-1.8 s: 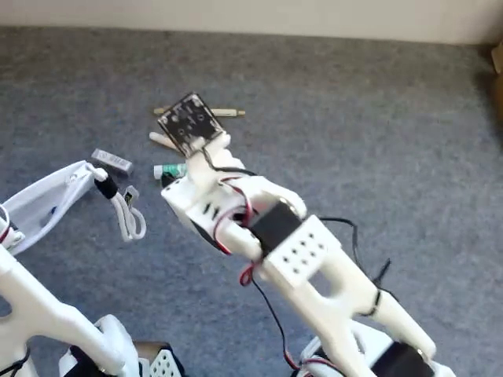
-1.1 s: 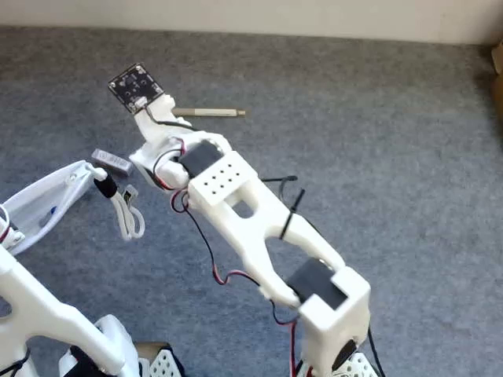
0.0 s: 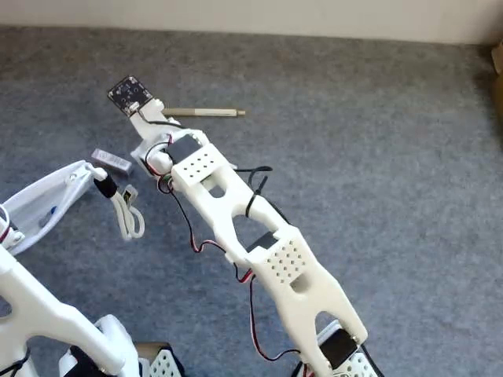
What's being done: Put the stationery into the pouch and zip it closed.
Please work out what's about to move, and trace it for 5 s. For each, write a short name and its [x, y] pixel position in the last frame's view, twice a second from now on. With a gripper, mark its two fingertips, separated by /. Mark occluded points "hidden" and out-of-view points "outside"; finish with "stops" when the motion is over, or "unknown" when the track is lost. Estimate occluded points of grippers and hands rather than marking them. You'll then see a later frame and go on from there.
pale pink and white pen: hidden hidden [193, 160] [193, 159] [193, 159] hidden hidden [196, 179] [214, 191] [234, 191] [248, 194]
green and white glue stick: hidden [182, 173] [182, 176] [184, 180] [185, 184] [185, 184] [185, 184] [183, 195] [182, 202] stops
right gripper: [157, 163]/[178, 145] [172, 166]/[192, 149] [181, 169]/[200, 151] [185, 172]/[204, 155] [185, 174]/[204, 157] [179, 175]/[197, 157] [173, 175]/[190, 156] [180, 185]/[196, 166] [199, 197]/[216, 179] [218, 189]/[236, 174] [227, 185]/[244, 170]

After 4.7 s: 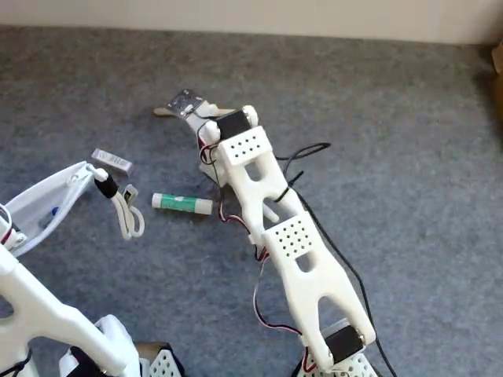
pale pink and white pen: [240, 188] [248, 194] [245, 194] [242, 194] hidden [250, 193] [249, 193] [247, 197] [248, 208] [248, 219] [250, 224]
right gripper: [224, 183]/[242, 169] [224, 185]/[242, 171] [222, 184]/[237, 172] [226, 180]/[236, 173] [229, 175]/[238, 170] [232, 173]/[240, 168] [234, 176]/[243, 171] [230, 178]/[241, 172] [223, 182]/[237, 174] [217, 185]/[234, 175] [218, 186]/[237, 174]

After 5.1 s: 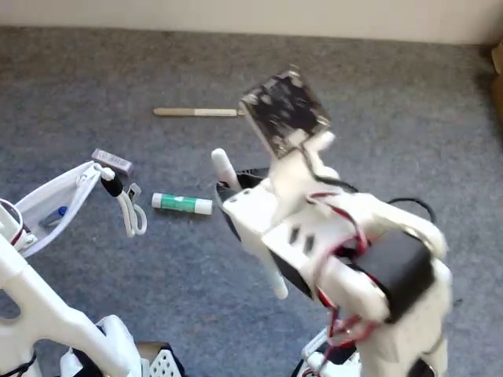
pale pink and white pen: [250, 224] [268, 239] [234, 204] [179, 184] [114, 191] [88, 188] [66, 163] [63, 169] [52, 182] [52, 180] [43, 222]
right gripper: [219, 185]/[238, 174] [240, 201]/[260, 191] [213, 172]/[233, 163] [160, 158]/[182, 147] [94, 174]/[119, 158] [57, 167]/[78, 154] [41, 139]/[67, 126] [40, 147]/[66, 133] [26, 161]/[46, 148] [37, 155]/[59, 145] [46, 155]/[66, 136]

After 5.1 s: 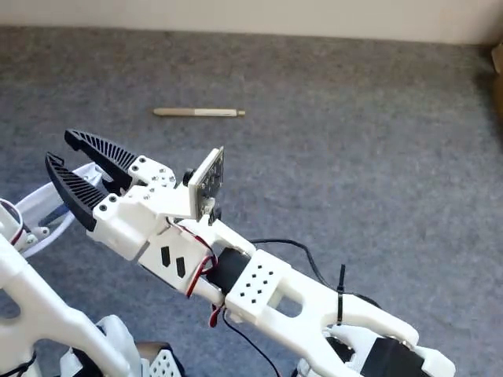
right gripper: [48, 155]/[67, 134] [84, 125]/[104, 109] [119, 95]/[141, 85] [155, 65]/[178, 60] [170, 64]/[190, 62] [170, 69]/[190, 66] [175, 84]/[194, 81] [184, 104]/[202, 101] [192, 124]/[210, 122] [193, 119]/[211, 117] [192, 104]/[210, 102]

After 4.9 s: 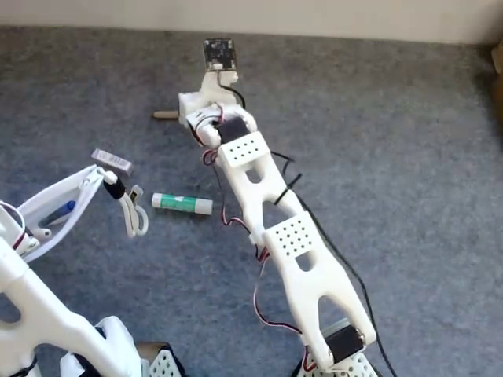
tan and cream pen: [199, 115] [199, 117] [199, 118] [199, 117] [199, 115] [199, 119] [199, 120] [199, 120] [203, 133] [204, 153] [204, 165]
right gripper: [189, 103]/[207, 101] [198, 115]/[216, 113] [201, 121]/[219, 118] [198, 115]/[216, 112] [193, 108]/[209, 106] [203, 129]/[218, 125] [200, 114]/[215, 110] [194, 106]/[210, 103] [202, 129]/[216, 124] [207, 149]/[221, 144] [206, 161]/[220, 155]

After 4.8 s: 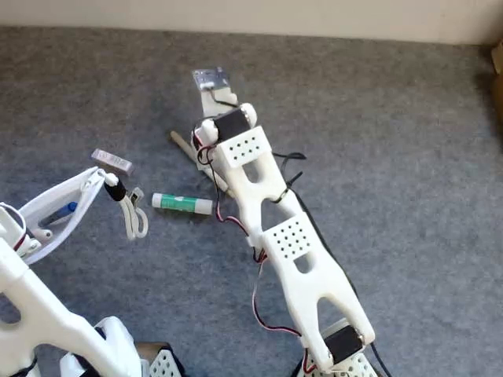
tan and cream pen: [204, 165] [204, 165] [204, 165] hidden hidden [241, 196] [258, 224] [259, 236] [251, 236] [243, 236] [250, 242]
right gripper: [210, 160]/[223, 154] [201, 163]/[215, 156] [193, 166]/[207, 157] [203, 168]/[215, 160] [214, 169]/[224, 164] [228, 183]/[236, 178] [246, 215]/[255, 210] [248, 223]/[257, 218] [236, 218]/[246, 212] [224, 212]/[235, 205] [228, 218]/[238, 212]

